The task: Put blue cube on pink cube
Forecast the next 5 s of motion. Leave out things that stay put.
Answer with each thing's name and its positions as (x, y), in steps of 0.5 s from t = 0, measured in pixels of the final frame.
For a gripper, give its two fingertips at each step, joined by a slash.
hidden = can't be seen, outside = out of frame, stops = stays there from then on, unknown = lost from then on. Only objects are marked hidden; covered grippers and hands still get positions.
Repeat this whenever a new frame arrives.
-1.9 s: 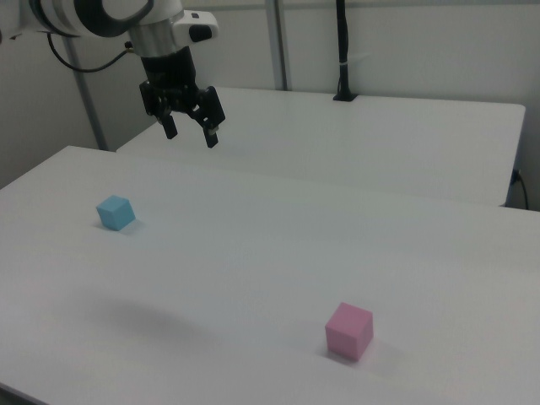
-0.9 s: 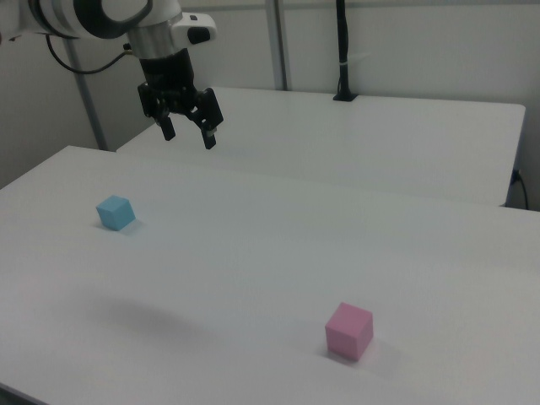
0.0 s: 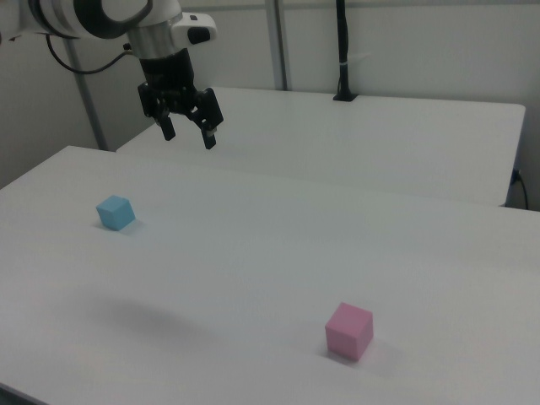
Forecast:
gripper: (211, 147)/(173, 140) (211, 147)/(173, 140) (210, 147)/(172, 140) (204, 152)/(166, 145) (192, 160)/(155, 152) (170, 163)/(138, 148) (141, 160)/(114, 143) (122, 174)/(98, 160) (118, 210)/(99, 200) (120, 200)/(101, 189) (115, 205)/(96, 195)

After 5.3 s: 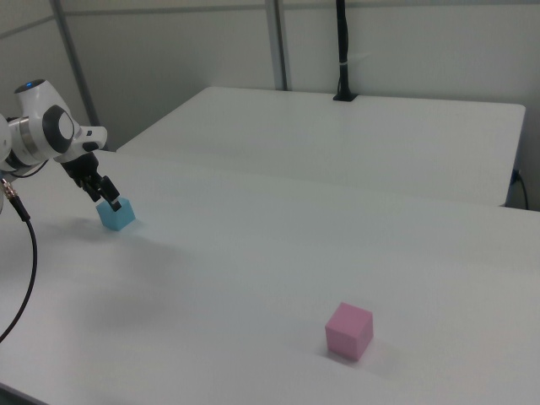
blue cube: (116, 213) (117, 214) (121, 209) (135, 180) (149, 152) (173, 138) (214, 149) (256, 161) (297, 211) (338, 271) (348, 294)
gripper: (118, 209)/(99, 200) (120, 213)/(101, 205) (121, 220)/(108, 215) (116, 209)/(104, 203) (130, 165)/(118, 160) (183, 137)/(169, 132) (222, 133)/(202, 127) (261, 158)/(234, 155) (319, 224)/(287, 218) (356, 286)/(325, 277) (364, 303)/(333, 294)

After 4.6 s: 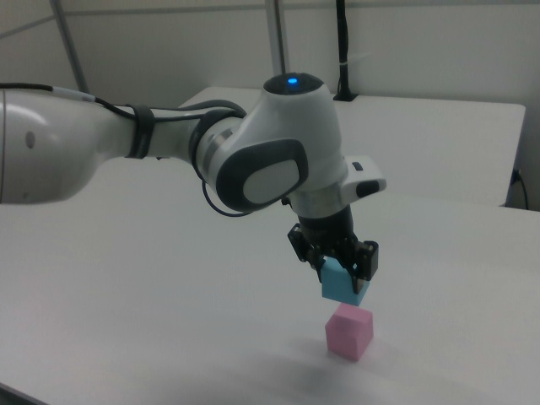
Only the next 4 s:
blue cube: (345, 281) (348, 296) (348, 305) (345, 307) stops
gripper: (359, 290)/(328, 281) (364, 306)/(333, 296) (362, 319)/(332, 309) (360, 320)/(327, 309) (367, 317)/(321, 303) (322, 245)/(277, 226) (228, 158)/(193, 141) (215, 146)/(179, 133) (217, 152)/(178, 143)

